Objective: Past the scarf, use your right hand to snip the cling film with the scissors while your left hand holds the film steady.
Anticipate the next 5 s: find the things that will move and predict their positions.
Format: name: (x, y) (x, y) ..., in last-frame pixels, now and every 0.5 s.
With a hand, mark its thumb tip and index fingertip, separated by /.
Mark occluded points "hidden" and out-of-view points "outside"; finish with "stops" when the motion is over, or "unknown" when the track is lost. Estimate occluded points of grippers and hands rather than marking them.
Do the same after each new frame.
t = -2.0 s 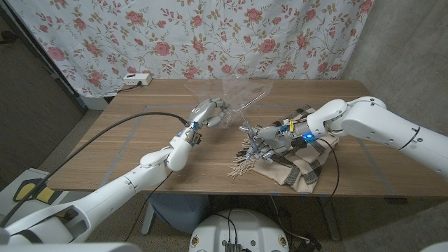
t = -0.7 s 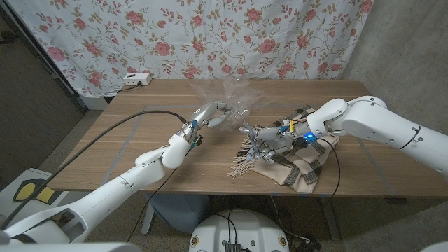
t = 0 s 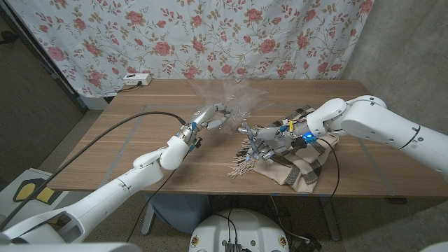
blue-grey scissors: (251, 138) (249, 138) (248, 138) (248, 136) (248, 135) (249, 134) (248, 131) (247, 130) (247, 129) (246, 128) (243, 126)
right robot hand: (239, 130)/(248, 159) (238, 131)/(247, 160) (237, 133)/(247, 160) (238, 133)/(247, 158) (238, 132)/(248, 157) (239, 131)/(248, 156) (239, 129)/(248, 155) (239, 128)/(248, 154) (239, 128)/(248, 153) (240, 131)/(248, 153) (242, 139)/(249, 151)

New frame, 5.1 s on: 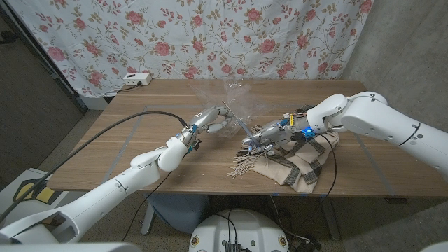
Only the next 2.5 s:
clear cling film: (230, 104) (230, 104) (228, 102) (225, 101) (223, 98) (221, 97)
blue-grey scissors: (243, 126) (243, 132) (242, 129) (242, 125) (244, 118) (244, 114)
left robot hand: (228, 121)/(232, 115) (227, 122)/(232, 116) (221, 119)/(226, 113) (216, 117)/(221, 111) (214, 113)/(218, 107) (212, 111)/(216, 105)
right robot hand: (243, 141)/(249, 151) (246, 142)/(250, 150) (246, 139)/(249, 146) (246, 137)/(248, 143) (247, 129)/(249, 136) (247, 124)/(249, 130)

